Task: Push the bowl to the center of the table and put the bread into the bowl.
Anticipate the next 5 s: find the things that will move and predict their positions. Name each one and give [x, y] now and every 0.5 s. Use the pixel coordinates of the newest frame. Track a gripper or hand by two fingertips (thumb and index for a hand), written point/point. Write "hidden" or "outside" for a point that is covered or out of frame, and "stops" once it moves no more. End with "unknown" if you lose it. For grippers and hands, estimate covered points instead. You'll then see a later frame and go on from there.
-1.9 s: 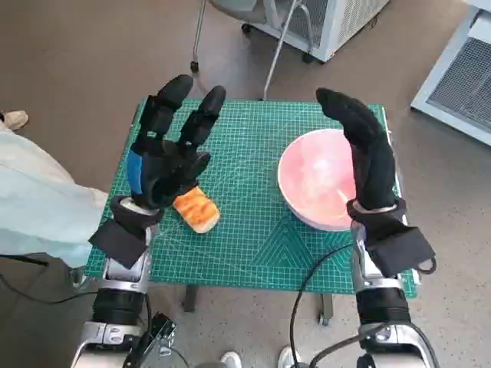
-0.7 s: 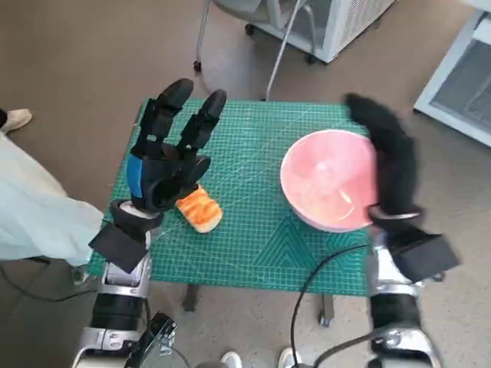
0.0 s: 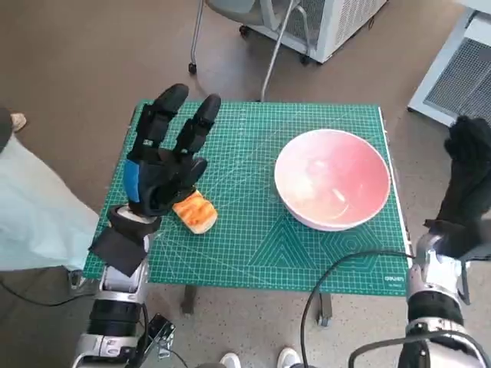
pink bowl: [336, 180] [336, 180] [312, 182] [290, 179] [271, 176] stops
left three-fingered gripper: [204, 161]/[183, 87] [201, 163]/[180, 87] [189, 168]/[165, 94] [175, 172]/[147, 102] [166, 174]/[137, 109] [154, 183]/[133, 113] [149, 196]/[144, 129] [157, 215]/[178, 163] [162, 227]/[201, 186] [164, 222]/[205, 184] [165, 218]/[204, 184]
hand on the right: [489, 153]/[463, 119] [473, 159]/[438, 141] [438, 151]/[402, 133] [410, 136]/[374, 121] [388, 127]/[352, 114] [401, 95]/[362, 79] [410, 83]/[364, 61] [412, 100]/[355, 69] [414, 115]/[350, 76] [414, 120]/[349, 81] [417, 124]/[352, 85]

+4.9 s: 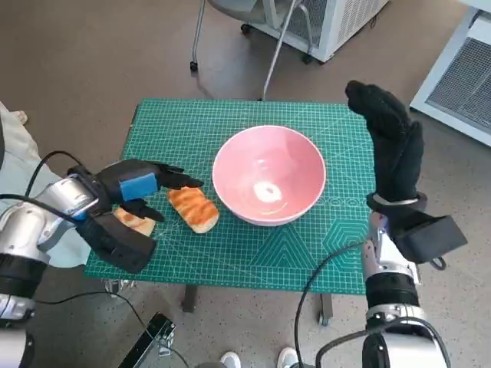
long striped bread roll: [193, 205] [194, 203] [196, 202] [198, 202] [172, 202] [180, 185] [216, 180] [252, 176] [277, 176] [285, 184] [276, 189]
left three-fingered gripper: [163, 219]/[203, 183] [173, 215]/[209, 187] [183, 212]/[215, 191] [185, 211]/[216, 192] [159, 217]/[192, 195] [157, 199]/[202, 173] [196, 195]/[237, 169] [235, 190]/[273, 166] [260, 186]/[297, 156] [263, 182]/[302, 140] [255, 164]/[296, 115]
hand on the right: [417, 123]/[352, 84] [416, 126]/[351, 88] [415, 129]/[350, 91] [418, 132]/[351, 92] [422, 134]/[357, 94] [423, 135]/[357, 94] [424, 137]/[359, 95] [425, 139]/[360, 97] [426, 141]/[361, 98] [428, 143]/[364, 101] [417, 141]/[355, 103]

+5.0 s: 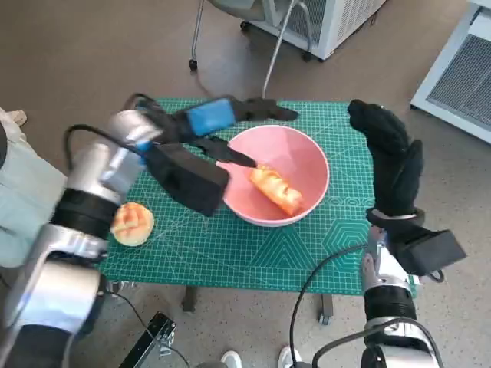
round bread bun: [134, 223] [134, 223] [134, 223] [134, 223] [134, 223] [135, 222] [136, 220] [137, 216] [149, 196] [185, 134] [253, 142]
left three-fingered gripper: [255, 164]/[296, 115] [174, 173]/[213, 129] [143, 197]/[179, 149] [113, 220]/[146, 169] [113, 232]/[143, 184] [119, 236]/[148, 193] [124, 236]/[155, 197] [127, 232]/[156, 200] [136, 213]/[167, 178] [173, 157]/[207, 113] [242, 163]/[277, 128]

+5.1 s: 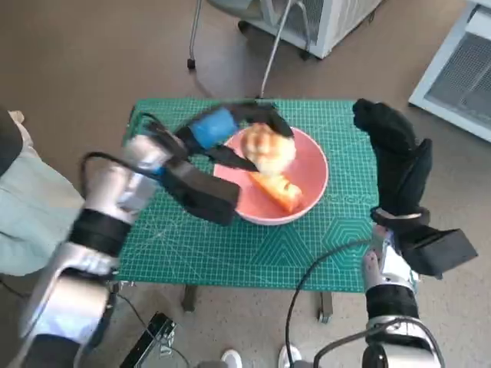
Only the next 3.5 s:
long striped bread roll: [280, 188] [280, 188] [280, 188] [281, 187] [282, 185] [290, 182] [285, 182] [285, 182]
round bread bun: [269, 148] [271, 158] [273, 168] [270, 178] [259, 189] stops
left three-fingered gripper: [257, 168]/[292, 136] [259, 174]/[294, 140] [261, 181]/[296, 144] [259, 183]/[289, 139] [249, 178]/[269, 121] [227, 170]/[217, 96] [216, 162]/[186, 85] [211, 158]/[176, 81]
hand on the right: [427, 140]/[361, 102] [431, 143]/[364, 103] [434, 146]/[367, 104] [436, 146]/[369, 103] [437, 144]/[368, 99] [433, 141]/[363, 94] [427, 135]/[356, 86] [415, 128]/[345, 81]

